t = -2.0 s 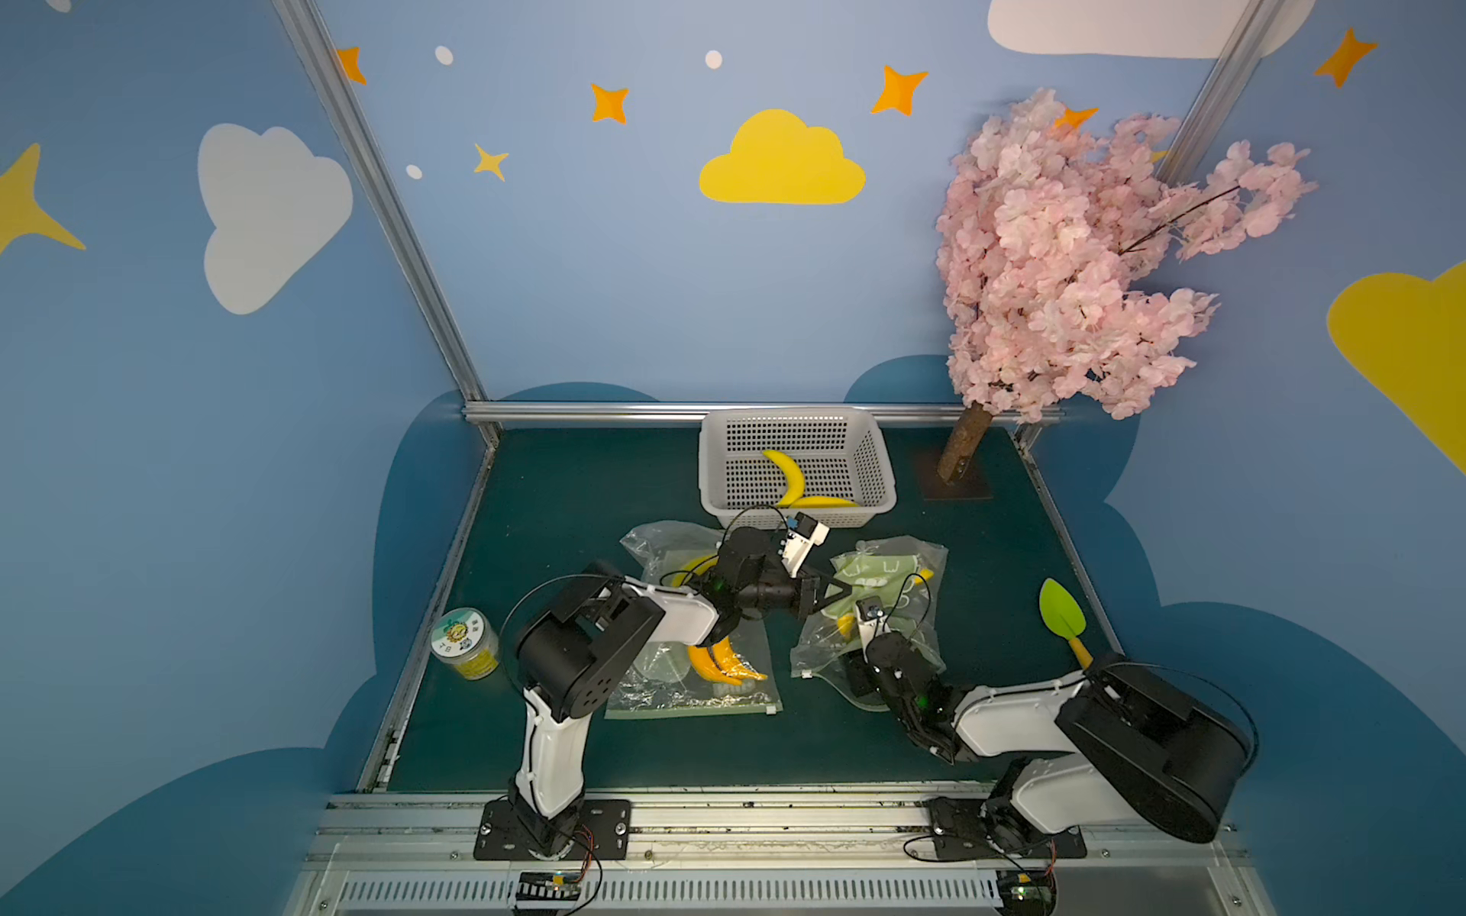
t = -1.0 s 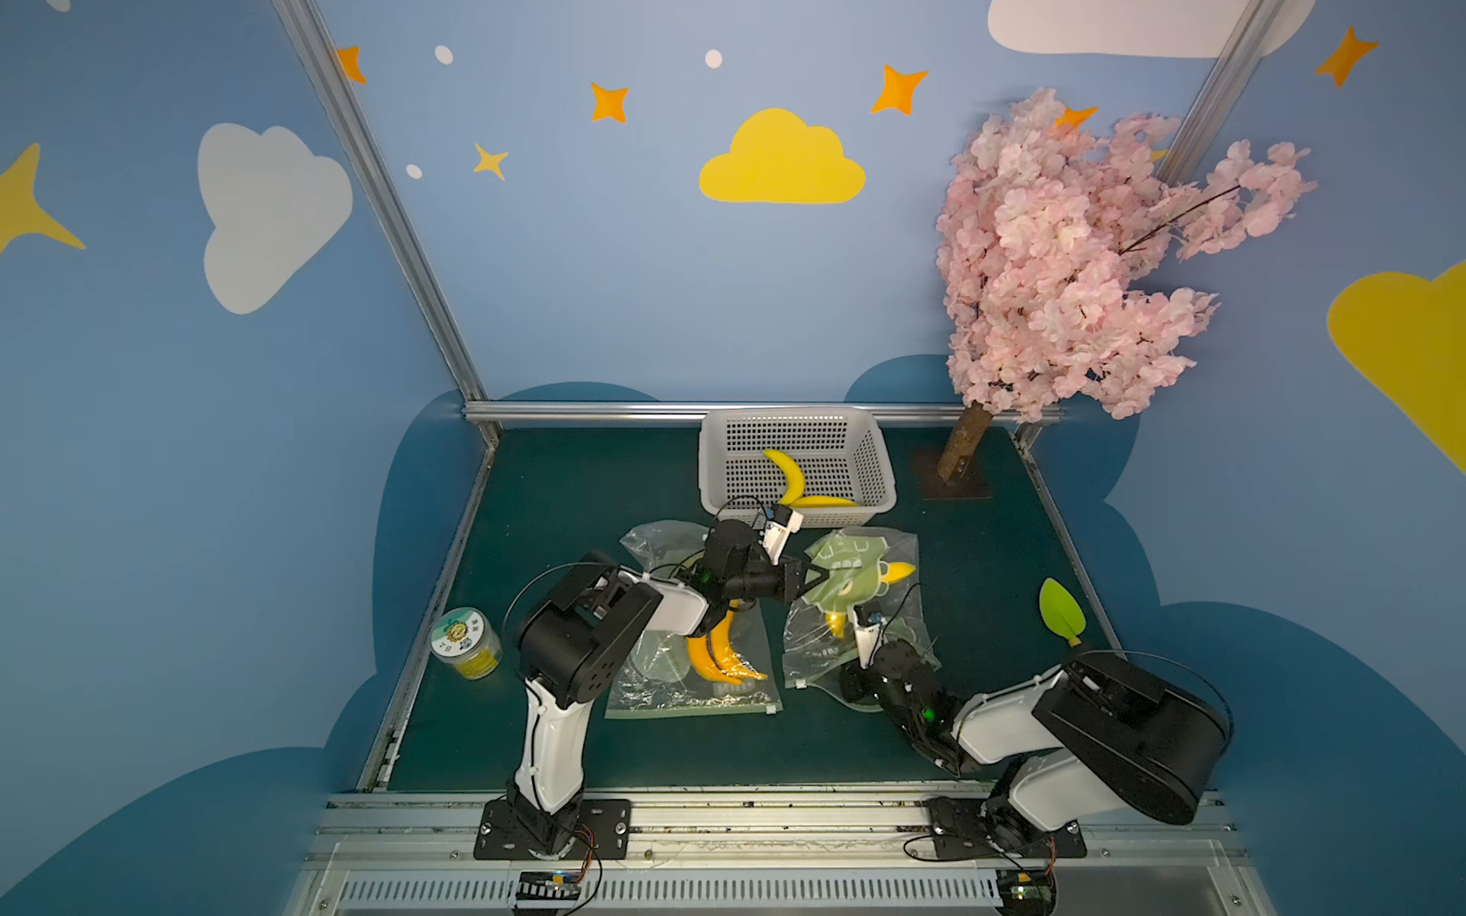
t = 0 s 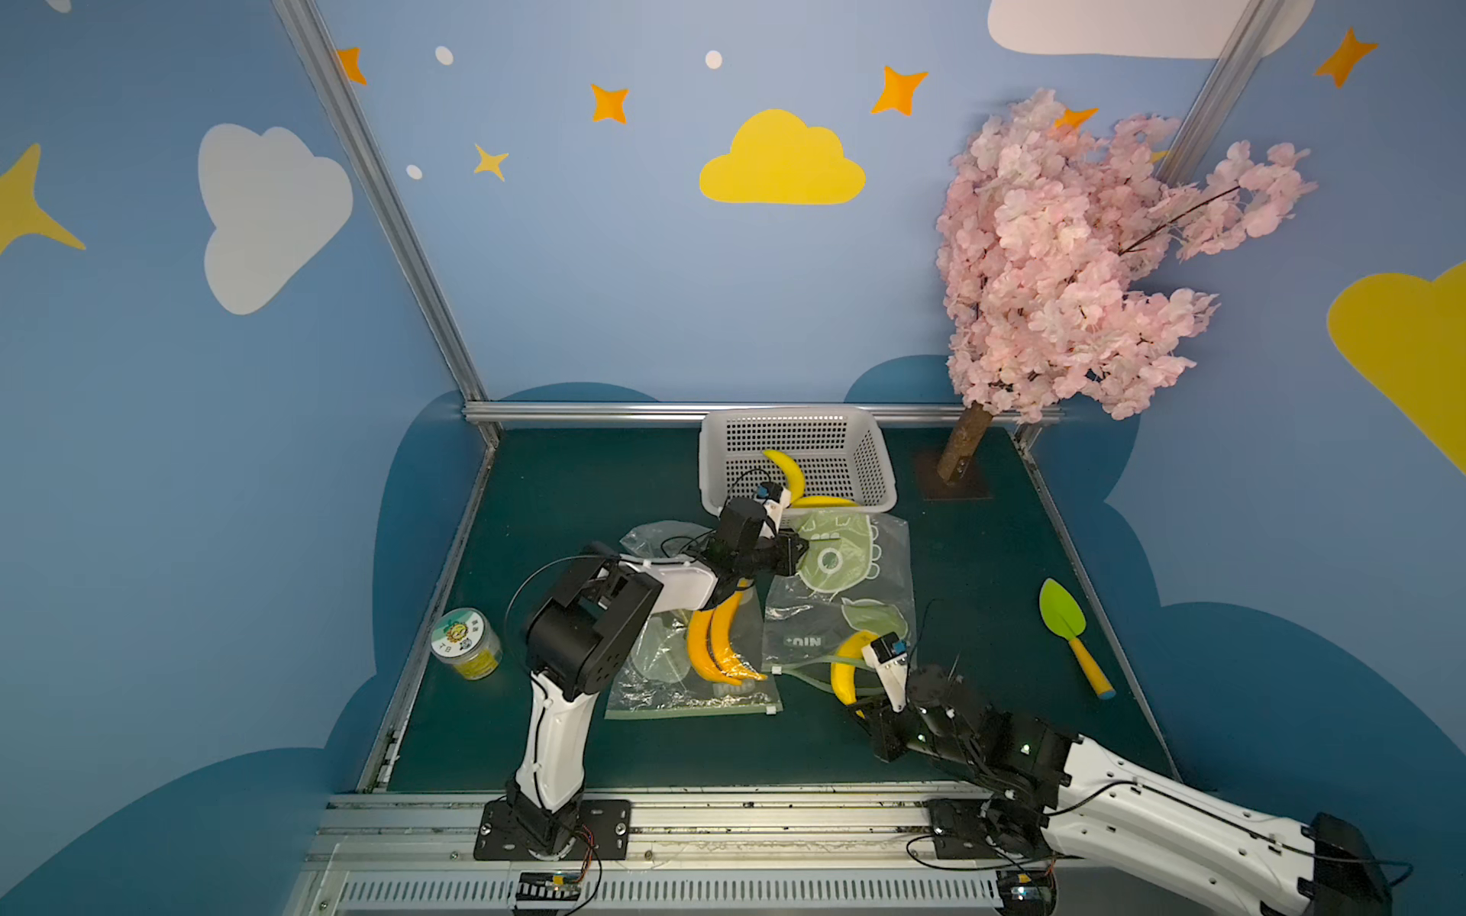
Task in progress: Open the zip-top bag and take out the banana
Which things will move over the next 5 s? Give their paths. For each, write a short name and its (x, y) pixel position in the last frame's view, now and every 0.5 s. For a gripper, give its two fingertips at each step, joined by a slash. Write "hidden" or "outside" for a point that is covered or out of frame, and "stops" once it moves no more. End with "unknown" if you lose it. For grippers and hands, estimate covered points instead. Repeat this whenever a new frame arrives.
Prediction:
clear zip-top bag with green print: (838, 595) (838, 593) (847, 600) (893, 605) stops
yellow banana: (852, 662) (857, 685) (902, 637) (923, 536) (827, 467) (810, 477) stops
robot's left gripper: (805, 542)/(805, 542) (800, 541)/(800, 541) (810, 544)/(810, 544) (834, 551)/(852, 548) (762, 545)/(813, 553) (679, 621)/(719, 636) (672, 646)/(709, 658) (685, 675)/(716, 688) (690, 674)/(721, 685) (719, 676)/(752, 710) (760, 680)/(779, 726)
robot's right gripper: (851, 709)/(854, 708) (865, 741)/(867, 739) (907, 702)/(908, 700) (900, 594)/(903, 593) (821, 498)/(823, 498) (783, 494)/(802, 494) (782, 628)/(800, 623) (772, 684)/(789, 683) (768, 690)/(776, 691) (776, 694)/(776, 694) (792, 688)/(792, 688)

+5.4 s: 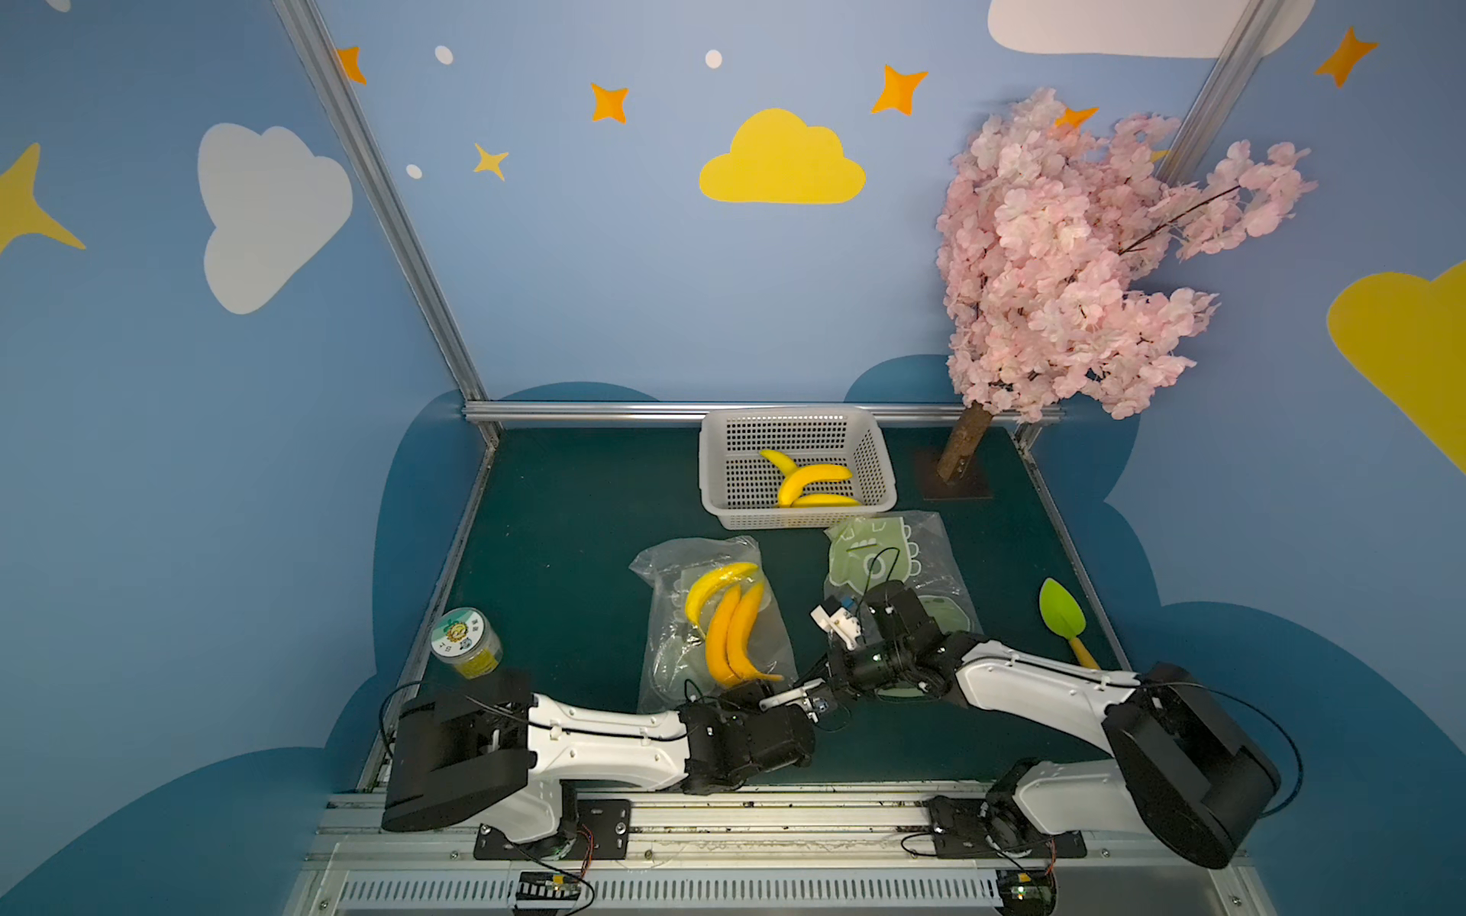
robot's left gripper: (768, 683)/(777, 703) (777, 690)/(780, 695) (769, 683)/(779, 703) (777, 712)/(786, 746) (784, 706)/(786, 712) (770, 682)/(770, 683) (769, 682)/(769, 682) (770, 680)/(770, 681) (768, 679)/(768, 680) (764, 673)/(768, 680) (769, 662)/(774, 670)
robot's right gripper: (797, 688)/(797, 688) (801, 677)/(812, 681) (819, 654)/(837, 643) (839, 660)/(861, 654) (848, 659)/(870, 655) (834, 668)/(849, 656) (805, 681)/(810, 660) (788, 679)/(790, 665) (783, 668)/(783, 667) stops

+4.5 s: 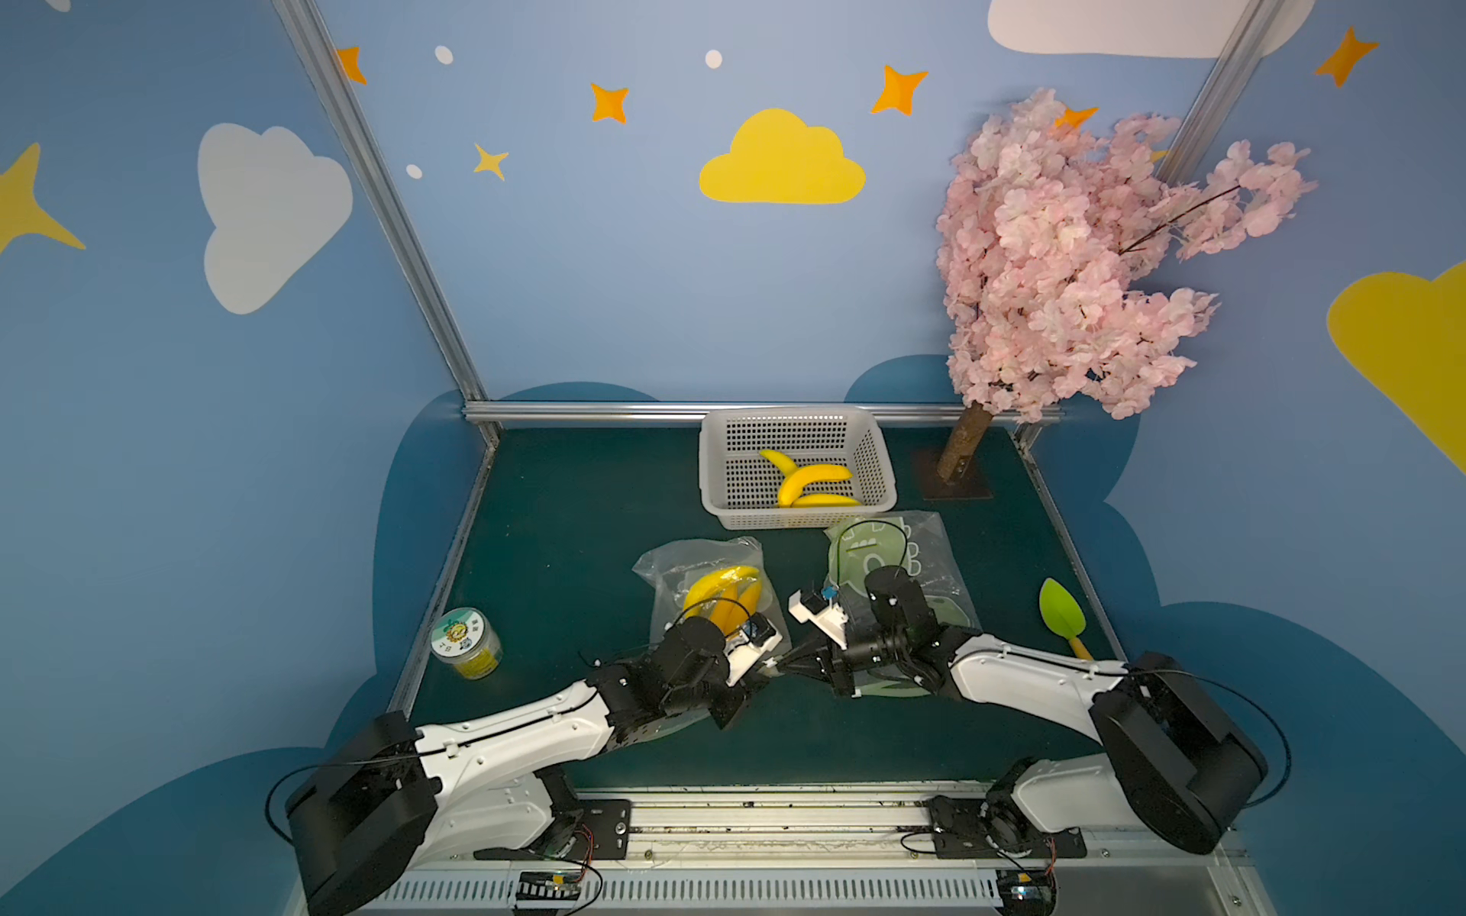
clear zip-top bag with green zipper: (712, 625) (712, 627) (712, 627) (716, 627) (721, 626) (726, 625) (734, 625) (744, 624) (753, 620) stops
orange-yellow banana: (717, 634) (717, 634) (717, 634) (722, 634) (729, 633) (737, 632) (744, 629) (754, 625) (762, 620) stops
orange-yellow banana: (740, 630) (740, 630) (740, 630) (744, 628) (751, 625) (758, 622) (763, 618) (772, 612) (781, 606) stops
robot's left gripper: (764, 673)/(768, 680) (769, 662)/(774, 670) (770, 666)/(773, 669) (776, 668)/(778, 671) (776, 671)/(778, 674) (770, 681)/(772, 684) (764, 690)/(766, 693) (760, 713)/(763, 715) (755, 724)/(757, 727) (752, 733)/(754, 735) (740, 686)/(765, 709)
robot's right gripper: (779, 668)/(779, 668) (776, 669)/(776, 669) (777, 671)/(777, 671) (785, 666)/(785, 666) (797, 656)/(797, 656) (813, 640)/(813, 640) (820, 630)/(820, 630) (834, 618)/(834, 618) (844, 608)/(844, 608) stops

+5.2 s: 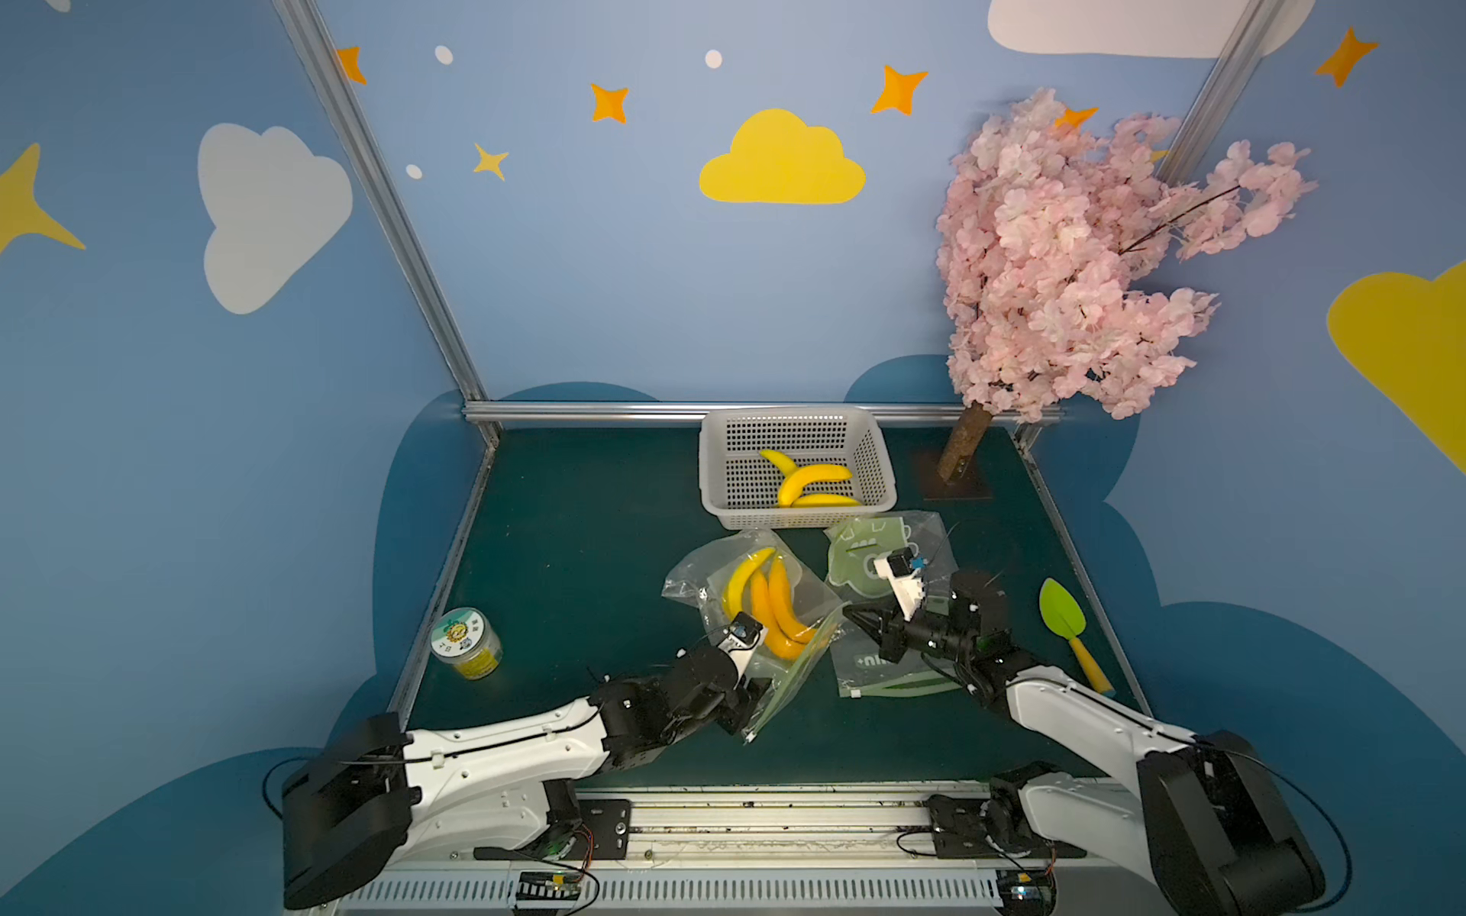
clear zip-top bag with green zipper: (756, 621) (758, 618) (758, 618) (758, 618) (763, 618) (777, 616) stops
curved yellow banana: (740, 579) (742, 579) (742, 579) (742, 579) (747, 579) (758, 579) (767, 572) stops
robot's left gripper: (744, 662)/(768, 682) (755, 679)/(774, 697) (759, 683)/(778, 702) (757, 687)/(775, 704) (763, 708)/(775, 722) (766, 705)/(767, 705) (754, 692)/(754, 692) (757, 681)/(758, 681) stops
robot's right gripper: (845, 610)/(845, 610) (847, 608)/(847, 608) (847, 608)/(847, 608) (847, 608)/(847, 608) (850, 609)/(850, 609) (856, 637)/(856, 637) (861, 664)/(873, 659) (838, 701)/(850, 687) (805, 692)/(816, 677) (790, 674)/(802, 660) (792, 688)/(805, 673)

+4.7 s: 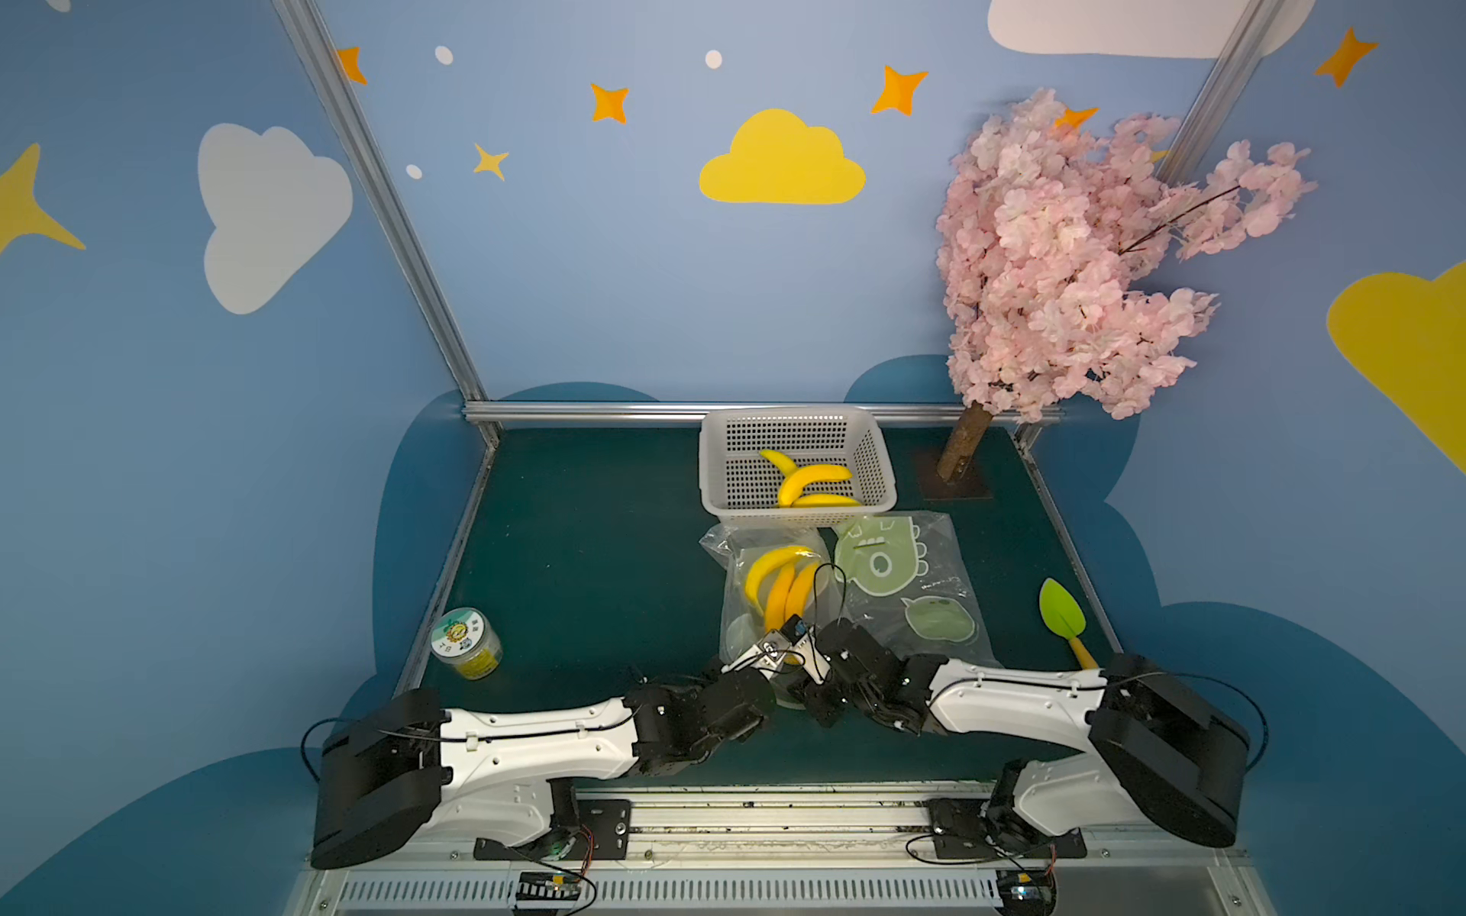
orange-yellow banana: (779, 618) (781, 616) (781, 616) (777, 616) (772, 625) (772, 653) (786, 682) (807, 718) (835, 655) (823, 508) (788, 442)
robot's right gripper: (791, 690)/(802, 678) (795, 679)/(811, 660) (796, 663)/(812, 644) (793, 665)/(803, 654) (782, 677)/(786, 672) (787, 703)/(790, 698) (800, 724)/(803, 720) (821, 773)/(822, 768) (878, 728)/(879, 722) (822, 489)/(826, 488) (774, 479)/(784, 479)

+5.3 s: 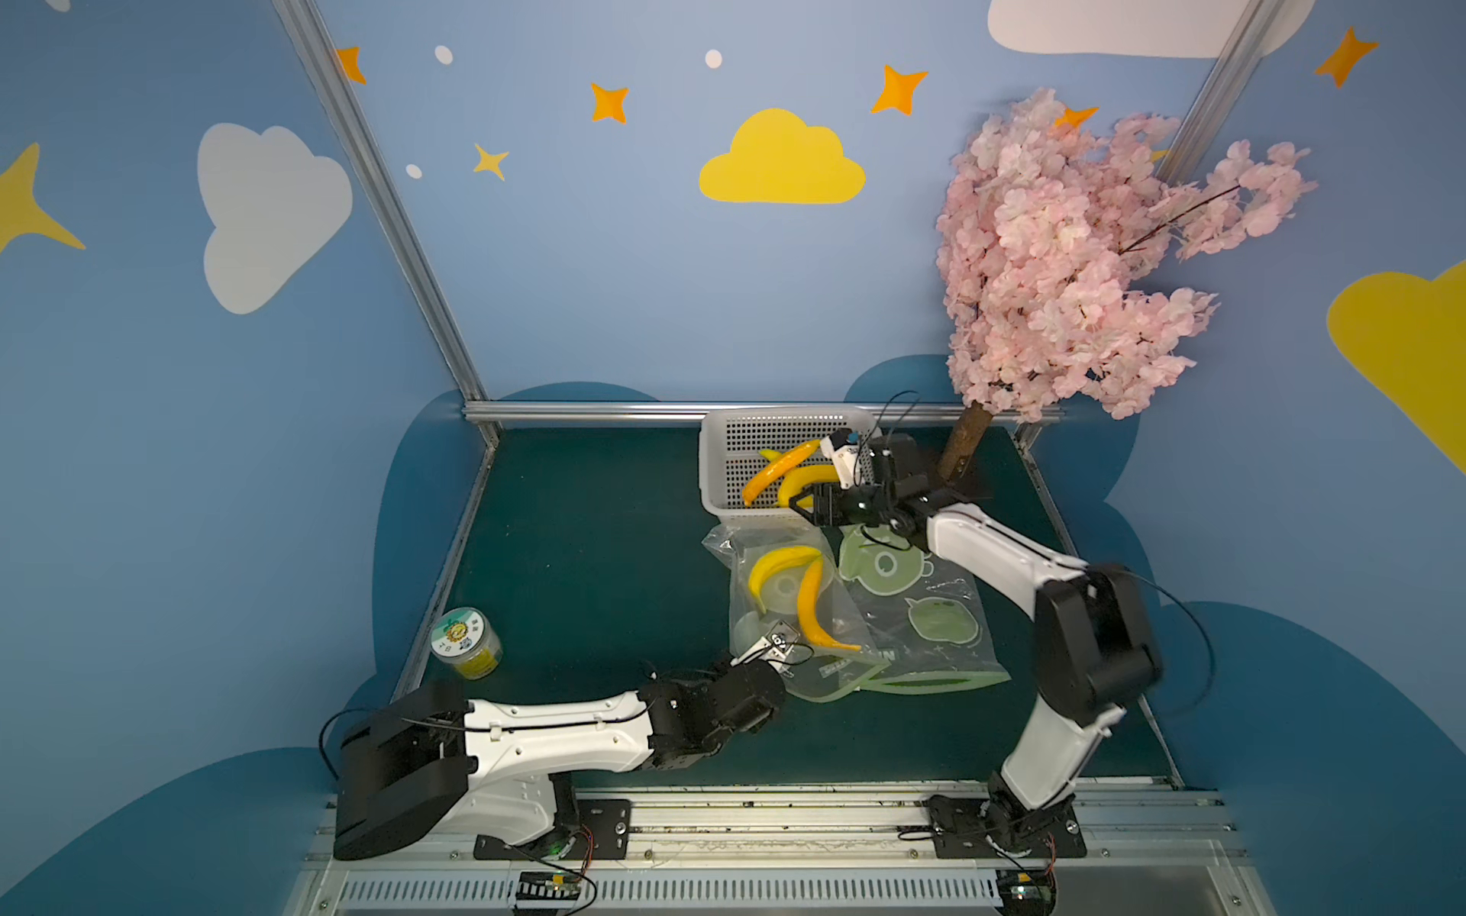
orange-yellow banana: (816, 609) (813, 607) (813, 607) (811, 605) (811, 598) (811, 591) (811, 591) (814, 608) (806, 627) (808, 642) (806, 666)
robot's right gripper: (791, 503)/(812, 501) (822, 668)/(841, 647) (813, 694)/(832, 676) (797, 672)/(812, 659) (800, 646)/(825, 627) (799, 637)/(828, 614) (810, 633)/(827, 621) (814, 647)/(818, 644) (804, 663)/(809, 660) (806, 658)/(812, 655) (807, 686)/(811, 683)

